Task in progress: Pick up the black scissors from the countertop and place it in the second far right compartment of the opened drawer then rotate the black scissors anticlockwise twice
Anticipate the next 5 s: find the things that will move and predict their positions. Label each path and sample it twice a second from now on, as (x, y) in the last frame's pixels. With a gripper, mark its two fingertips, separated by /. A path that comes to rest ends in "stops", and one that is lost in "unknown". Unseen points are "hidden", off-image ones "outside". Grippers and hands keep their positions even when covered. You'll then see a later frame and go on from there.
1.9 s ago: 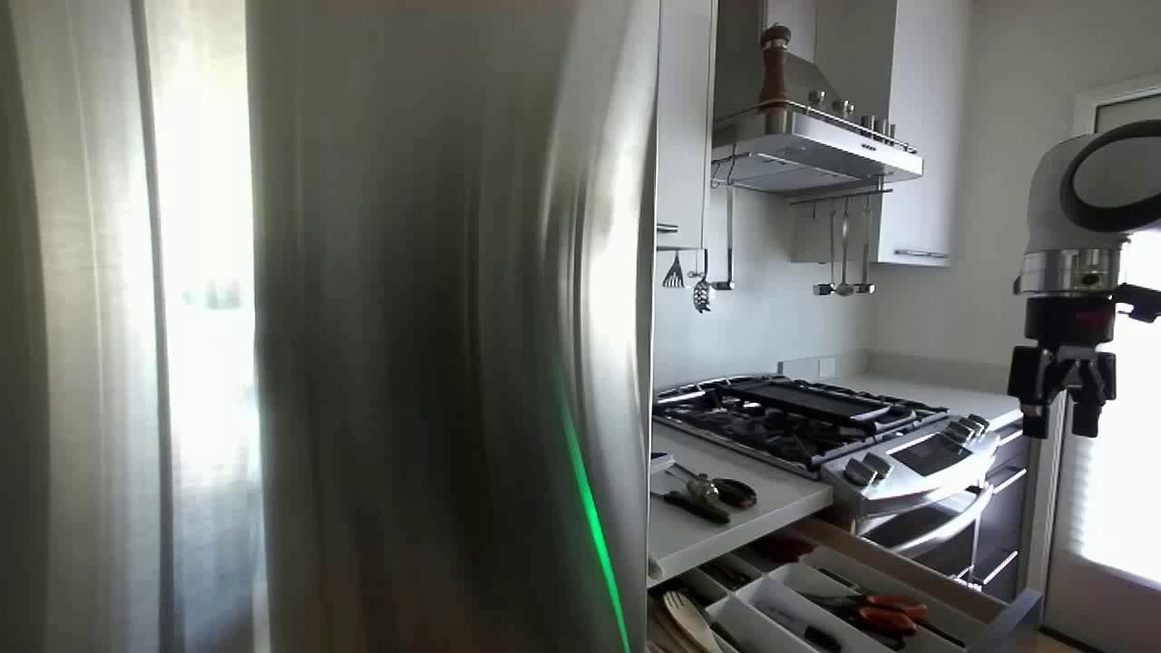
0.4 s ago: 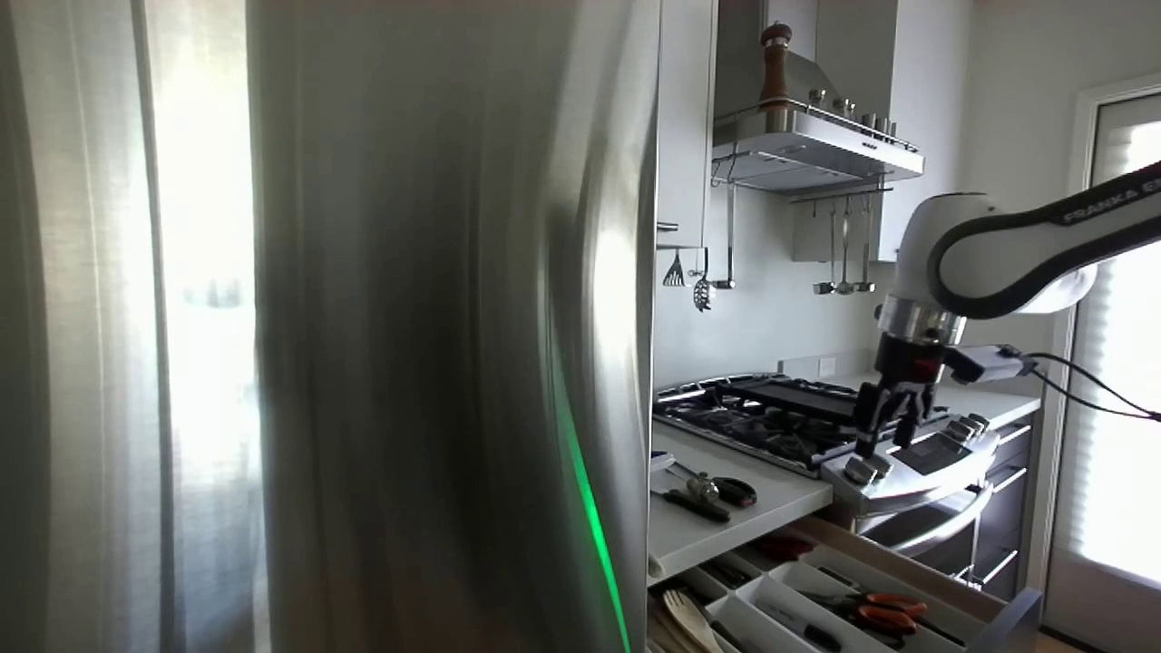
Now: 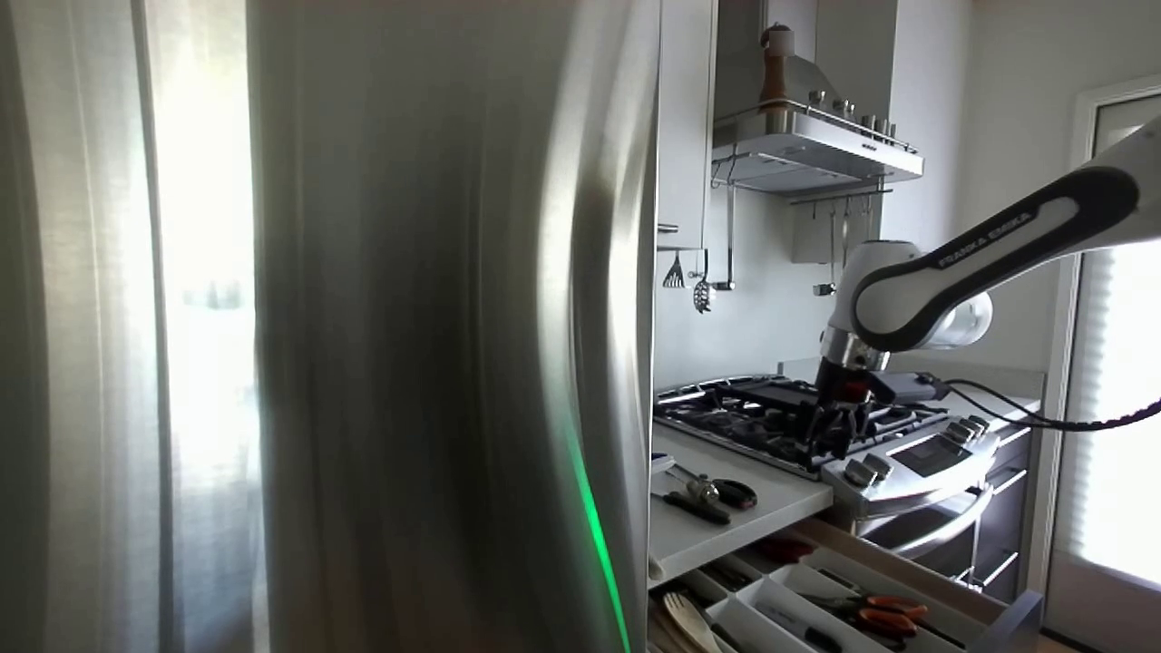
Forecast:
black scissors: (722, 488) (722, 488) (722, 488) (722, 488) (722, 488) (722, 488) (722, 488) (722, 487) (724, 484) (730, 460) (767, 446)
gripper: (836, 457)/(802, 465) (803, 462)/(771, 467) (798, 461)/(767, 465) (765, 463)/(741, 466) (746, 475)/(730, 478) (737, 484)/(719, 486) (733, 489)/(716, 491) (732, 492)/(718, 494) (734, 489)/(721, 491) (742, 464)/(728, 462) (774, 450)/(760, 442)

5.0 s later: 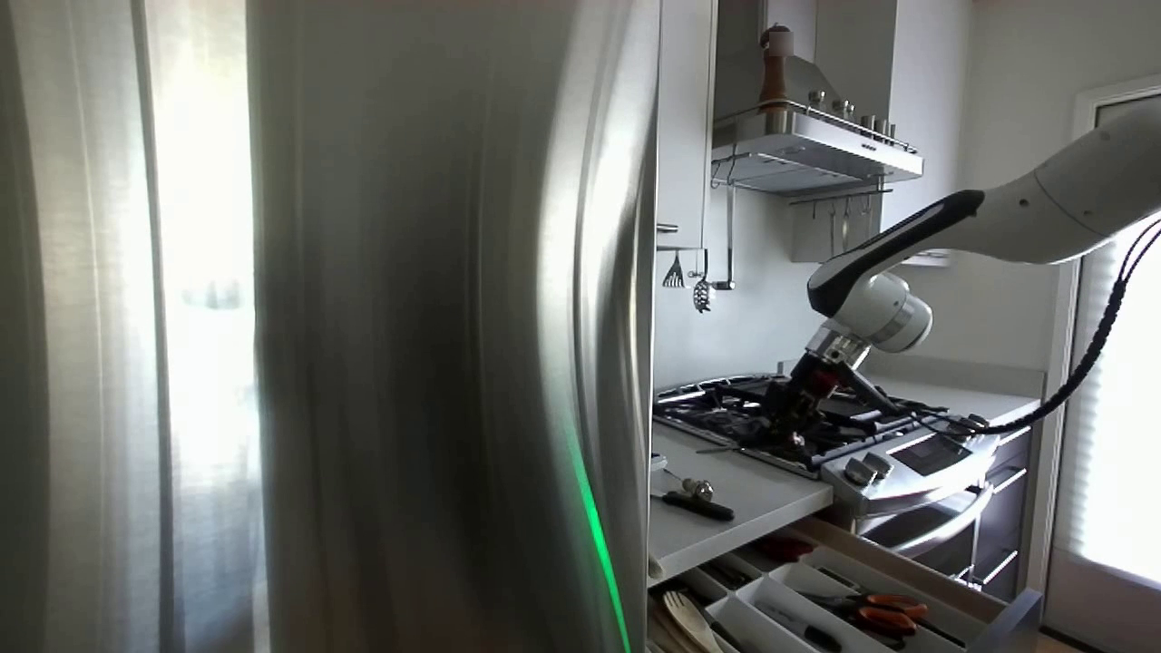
black scissors: (767, 446) (834, 465) (872, 477) (890, 499) (919, 548) (915, 587) (893, 597) (863, 596) (836, 591) (841, 593) (851, 597)
utensil drawer: (825, 602) (825, 602) (825, 602) (825, 602) (825, 602) (825, 602) (825, 602) (819, 600) (795, 588) (795, 588) (805, 593)
gripper: (774, 450)/(760, 442) (851, 470)/(838, 458) (901, 489)/(889, 475) (909, 504)/(896, 492) (943, 558)/(928, 550) (938, 594)/(926, 588) (910, 601)/(899, 598) (882, 603)/(871, 602) (853, 595)/(842, 594) (860, 590)/(837, 587) (868, 560)/(841, 555)

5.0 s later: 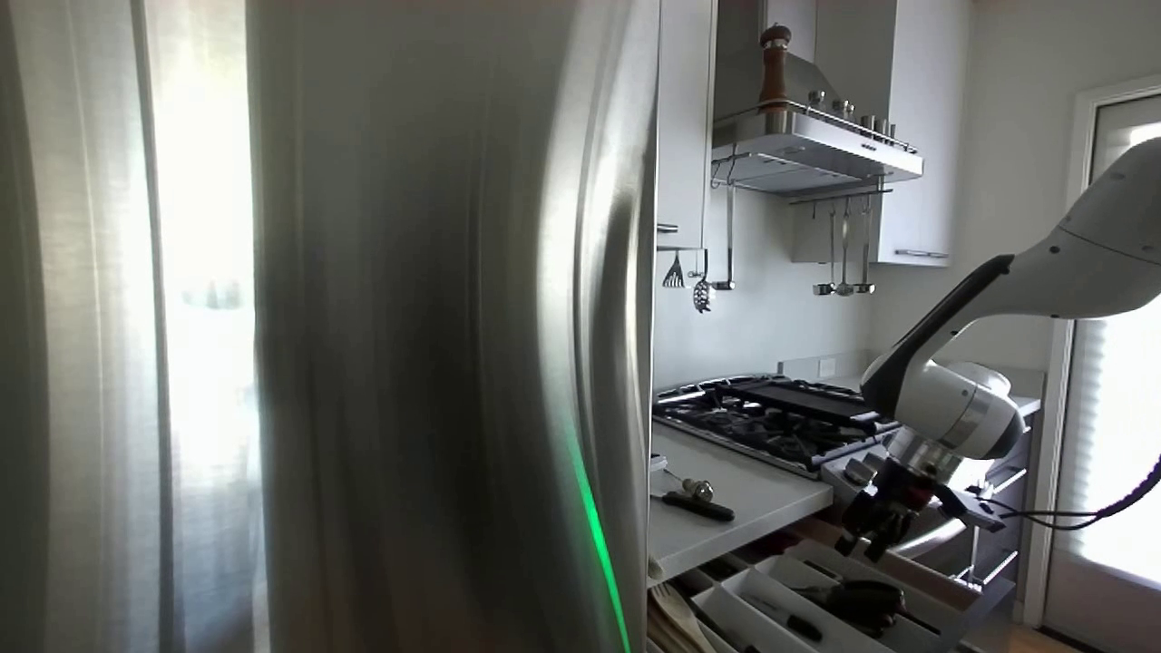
gripper: (868, 560)/(841, 555) (880, 539)/(846, 527) (896, 528)/(857, 514) (898, 527)/(858, 513) (898, 527)/(858, 513) (881, 512)/(838, 498) (857, 525)/(805, 504) (895, 502)/(840, 477) (906, 500)/(849, 475) (895, 503)/(839, 472) (907, 500)/(859, 470)

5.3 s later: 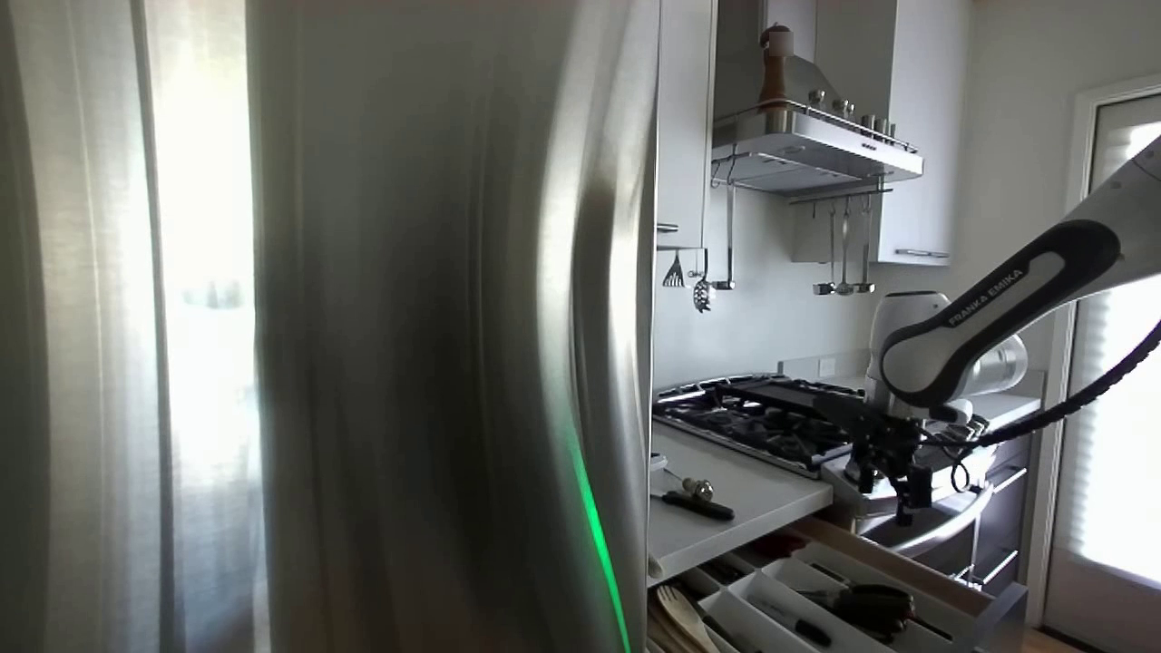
black scissors: (862, 602) (862, 602) (862, 602) (862, 602) (862, 602) (862, 601) (860, 599) (855, 588) (854, 564) (862, 551) (874, 567)
gripper: (902, 525)/(866, 495) (897, 548)/(870, 518) (906, 563)/(885, 532) (904, 596)/(888, 563) (891, 616)/(882, 588) (888, 623)/(880, 595) (883, 622)/(878, 604) (879, 611)/(875, 594) (876, 580)/(871, 567) (893, 551)/(878, 541) (920, 564)/(892, 556)

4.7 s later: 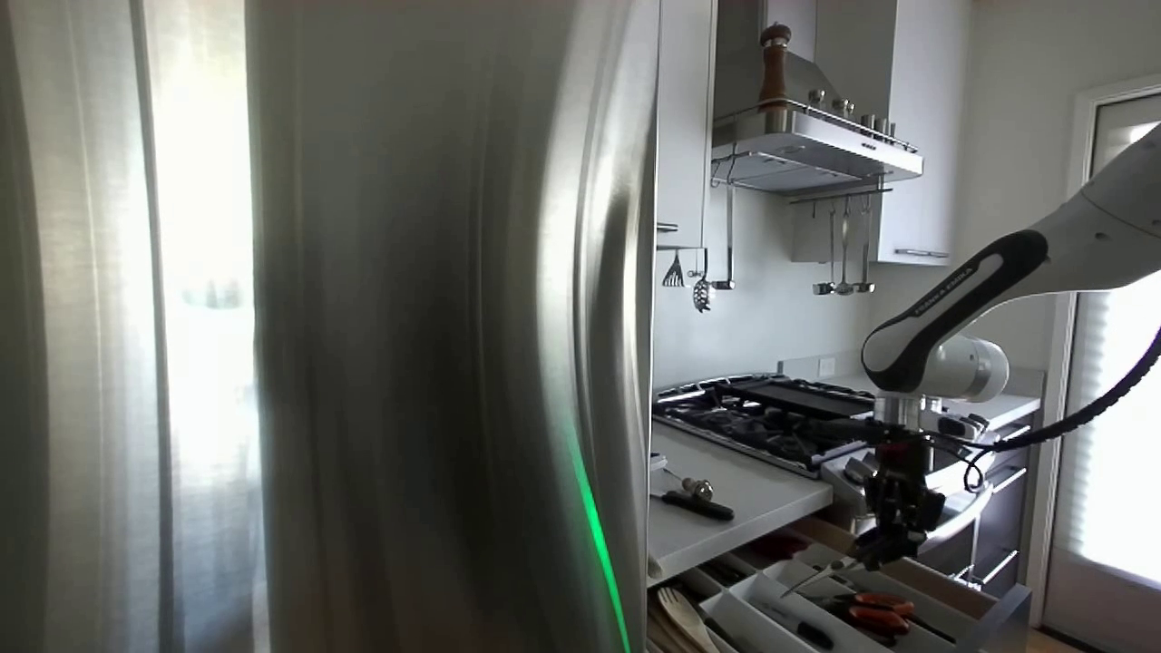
black scissors: (867, 553) (881, 579) (889, 628) (889, 628) (889, 628) (890, 628) (894, 628) (898, 628) (896, 614) (895, 588) (879, 591)
gripper: (908, 557)/(887, 548) (919, 564)/(890, 557) (916, 561)/(887, 554) (921, 566)/(887, 558) (948, 582)/(885, 572) (914, 596)/(874, 584) (912, 612)/(875, 601) (892, 609)/(885, 607) (883, 603)/(877, 601) (862, 547)/(856, 546) (870, 538)/(864, 538)

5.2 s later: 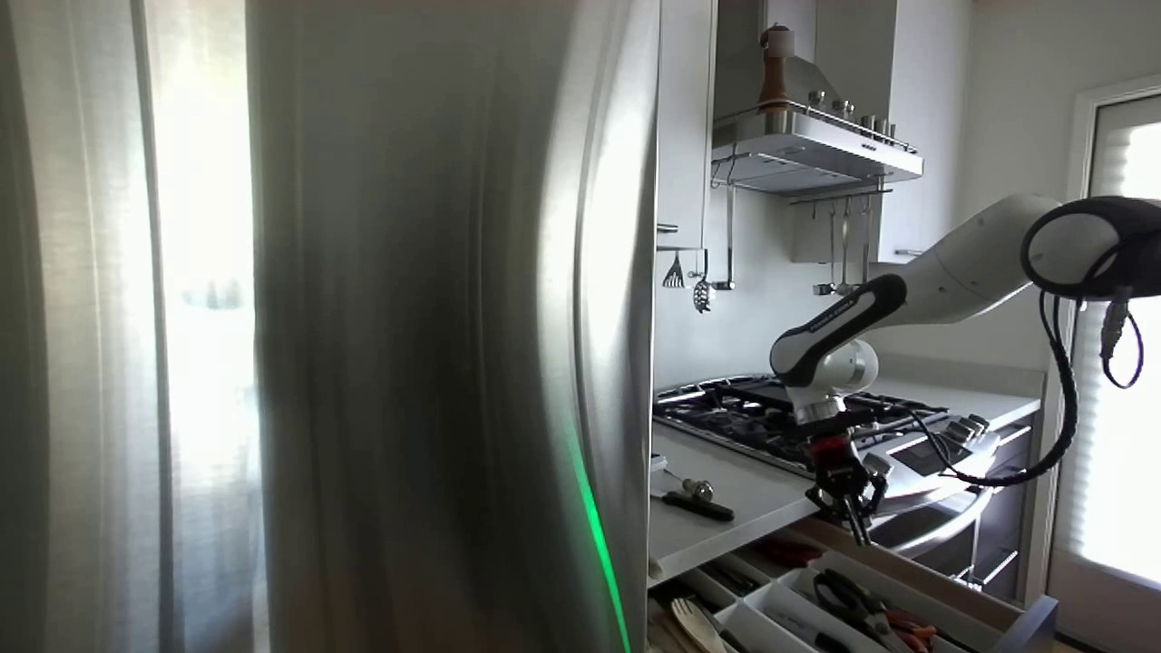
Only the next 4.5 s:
gripper: (870, 548)/(865, 549) (876, 557)/(851, 559) (904, 549)/(845, 547) (911, 552)/(851, 551) (886, 576)/(860, 578) (845, 583)/(845, 583) (830, 590)/(830, 590) (818, 589)/(817, 589) (841, 568)/(840, 568) (885, 553)/(877, 555)

